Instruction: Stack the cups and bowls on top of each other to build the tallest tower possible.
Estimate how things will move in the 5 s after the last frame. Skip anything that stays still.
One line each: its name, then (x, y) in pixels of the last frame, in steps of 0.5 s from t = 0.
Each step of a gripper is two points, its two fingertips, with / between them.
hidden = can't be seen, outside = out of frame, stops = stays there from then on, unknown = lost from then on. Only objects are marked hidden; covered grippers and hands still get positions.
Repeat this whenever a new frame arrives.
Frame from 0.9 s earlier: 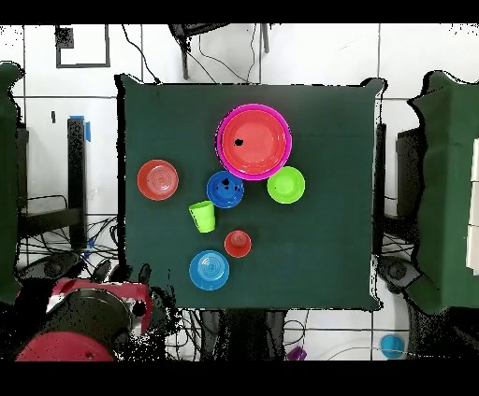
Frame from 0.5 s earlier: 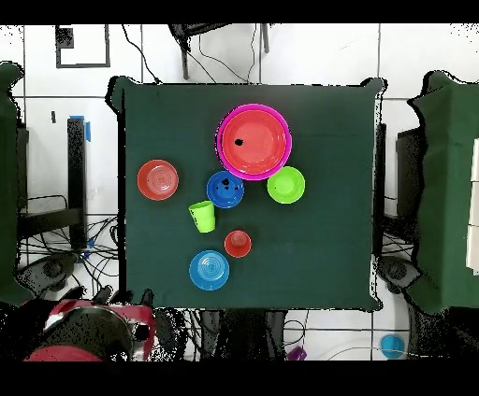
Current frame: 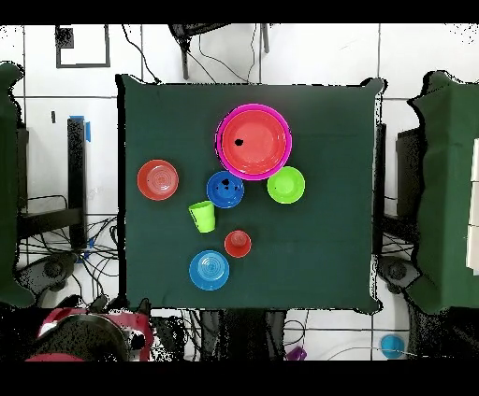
gripper: (104, 296)/(137, 298) (102, 298)/(134, 300) (103, 286)/(134, 288) (111, 273)/(140, 275) (121, 269)/(147, 271) (139, 263)/(162, 266) (143, 262)/(166, 265) (144, 249)/(167, 253) (150, 249)/(172, 253) (163, 244)/(183, 248) (164, 247)/(183, 251)

